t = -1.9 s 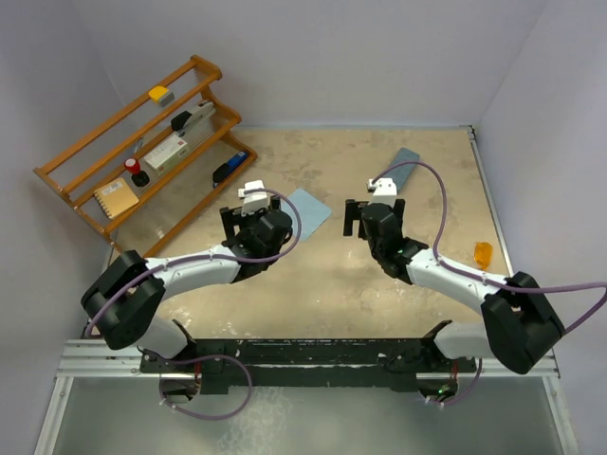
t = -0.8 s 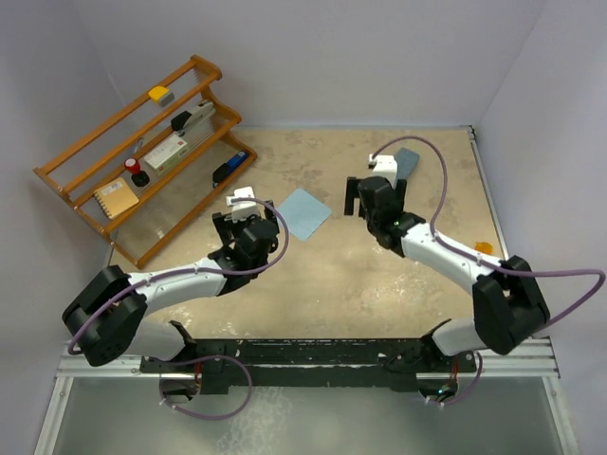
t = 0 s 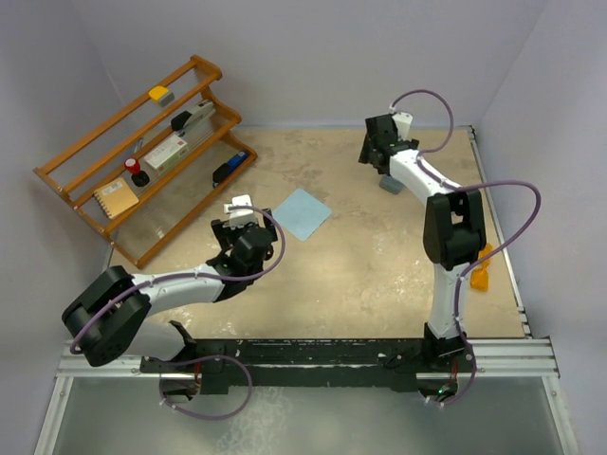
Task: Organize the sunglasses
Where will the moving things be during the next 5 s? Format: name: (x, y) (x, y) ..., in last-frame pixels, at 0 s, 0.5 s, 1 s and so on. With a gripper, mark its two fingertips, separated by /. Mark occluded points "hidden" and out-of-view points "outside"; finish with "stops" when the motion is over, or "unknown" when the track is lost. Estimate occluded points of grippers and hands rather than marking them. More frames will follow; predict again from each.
blue-grey glasses case with green lining: (399, 171) (399, 171) (399, 171) (399, 171) (399, 171) (398, 171) (382, 181) (351, 217) (342, 229) (340, 232) (338, 235)
robot's right gripper: (374, 159)/(402, 168) (385, 156)/(411, 167) (386, 161)/(411, 171) (388, 165)/(413, 176) (384, 169)/(408, 180) (388, 171)/(406, 179) (376, 181)/(396, 186) (335, 225)/(355, 222) (331, 239)/(351, 234) stops

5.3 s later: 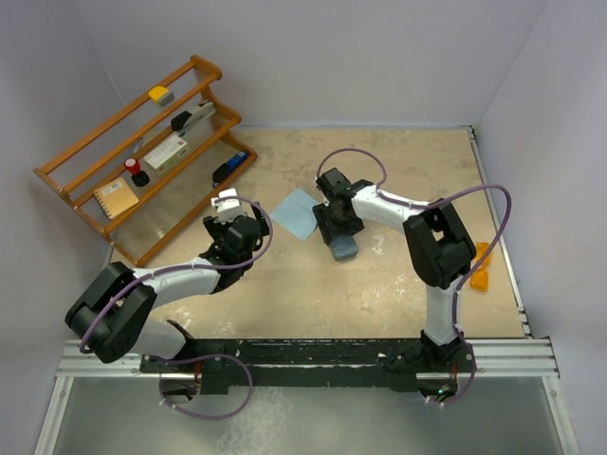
blue-grey glasses case with green lining: (337, 236) (342, 238) (350, 220) (333, 221) (320, 225) (318, 223) (316, 225) (316, 224) (314, 228) stops
robot's left gripper: (226, 224)/(257, 215) (227, 223)/(256, 215) (236, 221)/(264, 212) (266, 202)/(290, 204) (289, 207)/(301, 224) (296, 214)/(296, 242) (306, 219)/(303, 249) (308, 211)/(307, 238) (306, 204)/(303, 231) (312, 207)/(306, 229) (312, 208)/(306, 228)
robot's right gripper: (329, 243)/(348, 236) (333, 244)/(353, 237) (338, 228)/(359, 220) (324, 234)/(340, 221) (316, 240)/(325, 223) (313, 240)/(319, 221) (311, 245)/(314, 227) (311, 244)/(315, 226) (311, 246)/(314, 228) (308, 244)/(312, 227) (306, 241)/(311, 225)

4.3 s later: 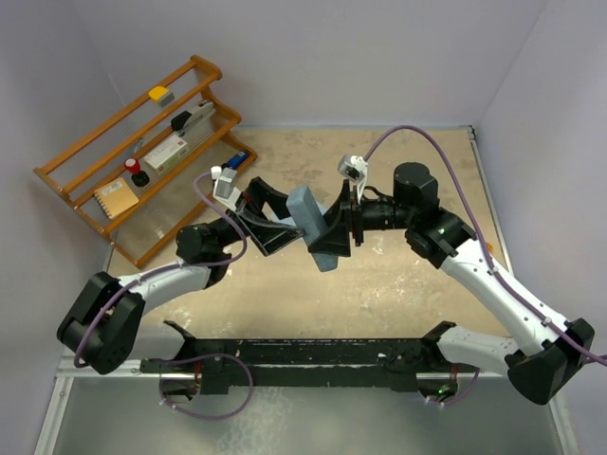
blue-grey glasses case with green lining: (313, 228) (312, 226) (310, 223) (311, 222) (312, 221) (311, 223) (309, 227) (305, 228) (301, 229) (297, 231) (294, 231)
robot's left gripper: (310, 205)/(304, 229) (312, 207)/(306, 228) (311, 209)/(307, 225) (314, 206)/(310, 221) (316, 206)/(310, 223) (314, 207)/(308, 226) (309, 210)/(300, 233) (304, 212)/(294, 237) (299, 213)/(287, 241) (293, 218)/(281, 248) (289, 220)/(278, 251)
robot's right gripper: (309, 245)/(312, 228) (307, 242)/(311, 226) (305, 241)/(310, 224) (306, 239)/(311, 222) (308, 238)/(312, 221) (310, 240)/(312, 223) (314, 242)/(312, 224) (317, 240)/(310, 223) (318, 237)/(307, 222) (317, 235)/(303, 222) (317, 232)/(300, 222)

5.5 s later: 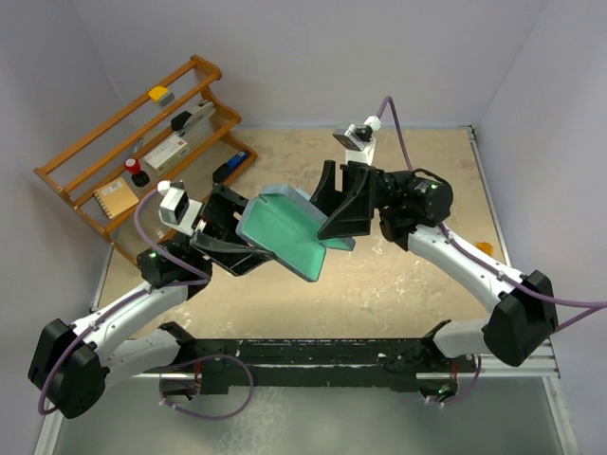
blue-grey glasses case with green lining: (292, 230) (289, 224) (297, 207) (304, 190) (310, 178) (322, 178) (329, 187) (340, 210) (345, 223) (347, 230) (350, 233)
robot's left gripper: (287, 220)/(276, 253) (284, 218)/(273, 251) (282, 215)/(273, 249) (287, 208)/(289, 238) (293, 229)/(292, 240) (295, 214)/(297, 223) (286, 205)/(292, 211) (277, 206)/(283, 211) stops
robot's right gripper: (318, 230)/(298, 221) (315, 220)/(294, 214) (314, 213)/(292, 209) (320, 196)/(302, 195) (336, 169)/(315, 167) (346, 166)/(331, 166) (333, 178)/(335, 177) (337, 201)/(347, 202) (341, 218)/(352, 221) (342, 221)/(354, 224) (344, 219)/(358, 221)

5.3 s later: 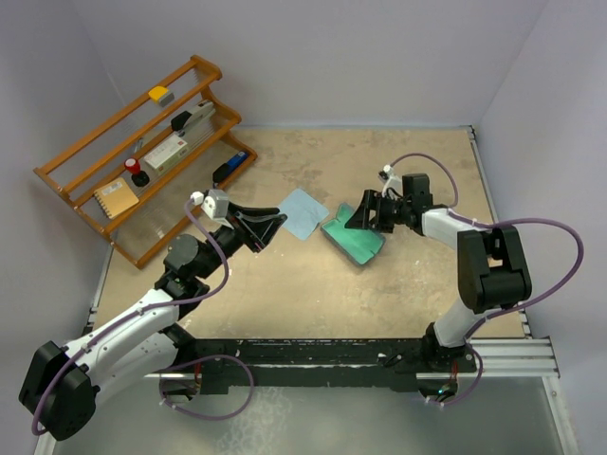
blue-grey glasses case with green lining: (353, 235) (351, 237) (349, 239) (348, 240) (348, 240) (349, 239) (351, 232) (351, 227) (352, 224) stops
robot's left gripper: (279, 210)/(285, 215) (280, 209)/(286, 215) (278, 207)/(284, 211) (277, 207)/(283, 210) (277, 208)/(283, 212) (276, 208)/(283, 212) (276, 208)/(283, 212) (276, 208)/(282, 211) (276, 208)/(282, 211) (246, 204)/(254, 204) (226, 208)/(234, 205)
robot's right gripper: (346, 225)/(361, 228) (357, 211)/(377, 213) (346, 220)/(348, 219) (340, 258)/(340, 258) (343, 264)/(343, 264) (347, 266)/(347, 266) (350, 255)/(350, 255) (356, 242)/(356, 242) (356, 240)/(356, 240) (323, 238)/(329, 236) (300, 230)/(306, 228)

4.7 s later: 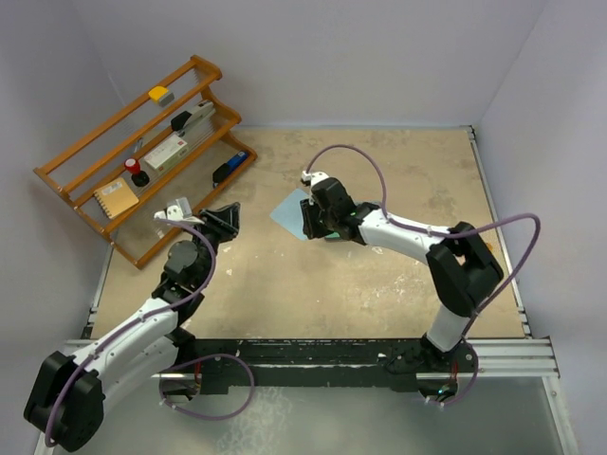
light blue cleaning cloth: (300, 214) (299, 215) (299, 215) (297, 220) (292, 240) (286, 260) (282, 278) (287, 285) stops
robot's left gripper: (229, 205)/(237, 203) (227, 210)/(234, 207) (229, 214)/(237, 211) (228, 214)/(236, 211) (227, 213)/(234, 210) (226, 212)/(234, 210) (225, 212)/(233, 209) (228, 213)/(235, 211) (232, 226)/(243, 222) (238, 249)/(249, 246) (236, 245)/(247, 242)
robot's right gripper: (305, 230)/(312, 228) (303, 229)/(303, 229) (293, 218)/(293, 218) (291, 217)/(291, 217) (280, 235)/(280, 235) (280, 260)/(280, 260) (275, 290)/(275, 290) (282, 294)/(282, 294) (289, 288)/(293, 285) (297, 272)/(305, 266) (289, 264)/(303, 253)

